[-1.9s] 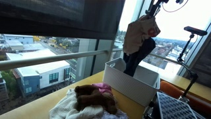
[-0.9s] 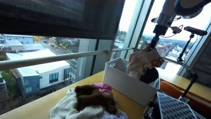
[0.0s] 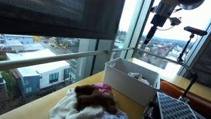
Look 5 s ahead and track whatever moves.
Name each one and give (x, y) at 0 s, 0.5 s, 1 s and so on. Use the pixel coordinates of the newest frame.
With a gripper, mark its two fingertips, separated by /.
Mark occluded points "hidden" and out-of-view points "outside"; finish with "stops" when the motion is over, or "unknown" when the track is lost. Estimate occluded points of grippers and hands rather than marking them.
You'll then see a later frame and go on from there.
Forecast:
brown plush animal: (95, 99) (95, 99) (95, 99) (95, 99) (94, 100) (93, 101) (93, 100) (92, 96) (91, 93) stops
purple patterned garment: (114, 115) (114, 115) (114, 115) (114, 115) (114, 116) (114, 116) (114, 115) (113, 112) (112, 110) stops
bright pink cloth: (102, 89) (102, 89) (102, 89) (102, 89) (100, 89) (100, 89) (98, 88) (93, 86) (91, 85) stops
gripper: (147, 42)/(145, 44) (133, 48)/(133, 52) (119, 72)/(122, 84) (111, 97)/(115, 112) (107, 105)/outside (107, 108)/outside (108, 112)/(110, 118) (109, 107)/(109, 107) (110, 92)/(110, 92) (116, 57)/(117, 58) (115, 62)/(117, 67)

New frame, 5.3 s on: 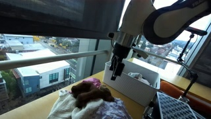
brown plush animal: (91, 94) (91, 94) (91, 95) (98, 80) (115, 54) (132, 28) (149, 1) (152, 1) (154, 1) (151, 6) (147, 17)
purple patterned garment: (111, 110) (111, 110) (111, 111) (109, 105) (121, 84) (134, 63) (147, 42) (148, 41) (149, 40) (146, 45) (140, 53)
white knit towel: (74, 108) (74, 108) (74, 108) (77, 104) (92, 90) (107, 76) (122, 61) (127, 59) (131, 59) (131, 65) (129, 68)
cream cloth: (73, 103) (73, 103) (73, 103) (73, 103) (80, 101) (88, 99) (95, 98) stops
bright pink cloth: (91, 85) (91, 85) (91, 85) (85, 86) (87, 84) (90, 83) (92, 81) stops
gripper: (111, 70)/(113, 79) (104, 88)/(105, 99) (104, 98)/(104, 106) (109, 80)/(109, 82) (124, 52)/(124, 52) (140, 31)/(140, 31) (157, 6)/(157, 5) (162, 0)/outside (163, 3)/(163, 3) (158, 9)/(157, 9) (155, 18)/(155, 18)

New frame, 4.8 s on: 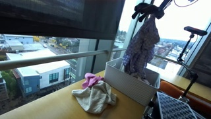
brown plush animal: (148, 11) (146, 26) (126, 62) (121, 68) stops
purple patterned garment: (141, 50) (138, 59) (139, 72) (140, 73) stops
gripper: (156, 15)/(156, 15) (153, 25)/(153, 25) (152, 29)/(151, 30) (142, 27)/(143, 29) (128, 37)/(133, 42) (119, 51)/(128, 58) (108, 65)/(117, 72) (102, 79)/(112, 85) (90, 73)/(102, 81) (89, 77)/(100, 84) (90, 86)/(100, 93)

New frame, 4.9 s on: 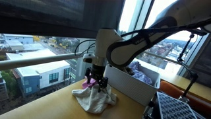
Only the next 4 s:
cream cloth: (95, 98) (98, 88) (100, 78) (103, 68) (122, 51) (141, 35) (153, 25) (148, 33) (138, 74)
bright pink cloth: (91, 82) (92, 79) (94, 77) (96, 74) (115, 63) (134, 53) (145, 50) (132, 53) (130, 66)
gripper: (89, 84)/(99, 91) (93, 88)/(99, 93) (101, 80)/(101, 81) (110, 48)/(111, 49) (129, 18)/(129, 18) (154, 7)/(154, 8) (160, 6)/(161, 6) (158, 13)/(158, 13) (154, 26)/(157, 28)

